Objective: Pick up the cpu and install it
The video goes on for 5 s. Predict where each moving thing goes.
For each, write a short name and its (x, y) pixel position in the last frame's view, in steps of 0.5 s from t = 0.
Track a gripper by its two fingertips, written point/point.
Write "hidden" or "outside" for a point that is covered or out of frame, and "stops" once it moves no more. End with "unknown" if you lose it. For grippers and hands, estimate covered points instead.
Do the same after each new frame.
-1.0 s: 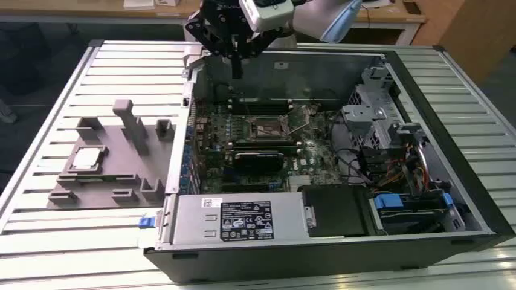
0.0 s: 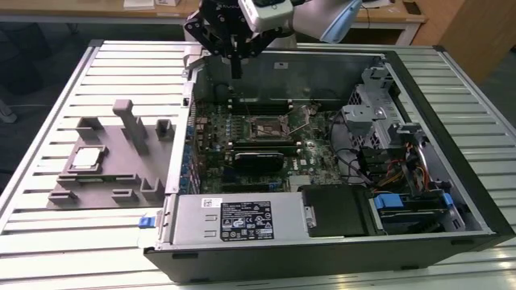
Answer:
gripper: (237, 76)/(237, 76) (235, 76)/(234, 76) (230, 76)/(230, 76) (224, 76)/(223, 76) (217, 76)/(217, 76) (211, 76)/(210, 76) (204, 76)/(204, 76) (199, 76)/(199, 76) (195, 76)/(194, 76) (189, 76)/(189, 76) (181, 76)/(180, 76)

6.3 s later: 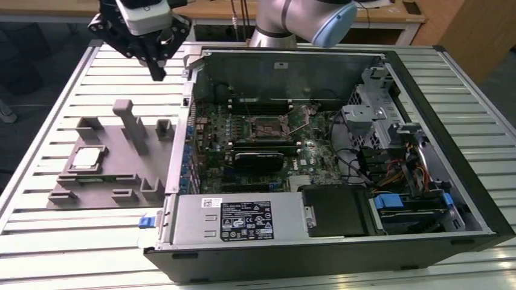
gripper: (161, 78)/(161, 78) (154, 78)/(153, 78) (146, 79)/(146, 79) (139, 79)/(139, 79) (132, 79)/(132, 79) (126, 80)/(125, 80) (119, 80)/(119, 80) (113, 82)/(113, 81) (111, 84)/(110, 84) (107, 86)/(107, 86) (103, 88)/(103, 88)

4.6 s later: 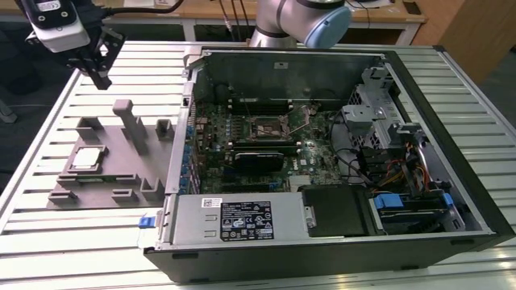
gripper: (107, 86)/(106, 86) (103, 88)/(102, 88) (99, 90)/(99, 90) (95, 91)/(95, 91) (91, 93)/(91, 93) (88, 96)/(87, 96) (87, 98)/(87, 98) (88, 100)/(88, 100) (89, 102)/(89, 102) (89, 105)/(89, 105) (89, 107)/(89, 107)

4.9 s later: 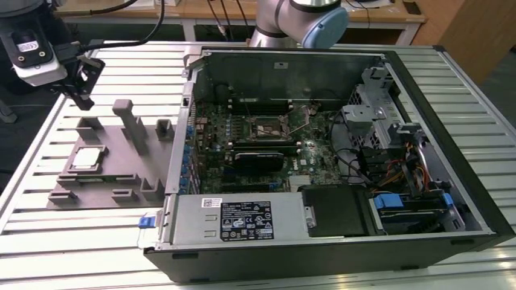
gripper: (89, 107)/(89, 107) (88, 109)/(88, 109) (86, 111)/(86, 111) (86, 111)/(86, 111) (86, 111)/(86, 111) (86, 111)/(86, 111) (84, 112)/(84, 112) (83, 113)/(82, 113) (80, 114)/(79, 114) (78, 116)/(78, 116) (79, 119)/(78, 118)

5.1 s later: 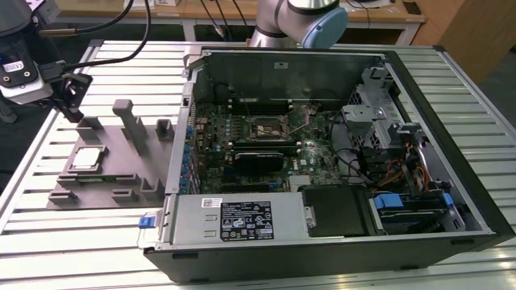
gripper: (79, 119)/(78, 119) (79, 121)/(79, 121) (79, 123)/(79, 123) (79, 125)/(79, 125) (79, 128)/(79, 128) (78, 131)/(78, 131) (78, 134)/(78, 134) (79, 137)/(79, 137) (80, 139)/(80, 139) (80, 141)/(79, 141) (80, 144)/(80, 144)

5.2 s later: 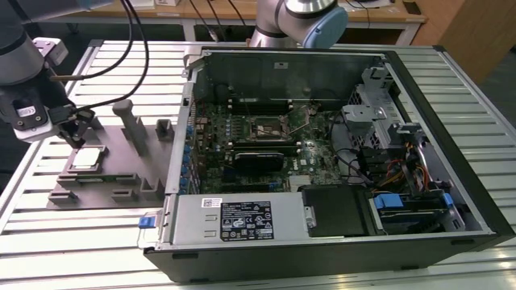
gripper: (80, 145)/(80, 145) (82, 147)/(81, 147) (83, 149)/(83, 148) (84, 150)/(84, 150) (85, 152)/(85, 152) (86, 152)/(85, 152) (86, 153)/(86, 153) (86, 153)/(86, 153) (88, 153)/(84, 153) (94, 153)/(78, 153) (98, 153)/(73, 152)

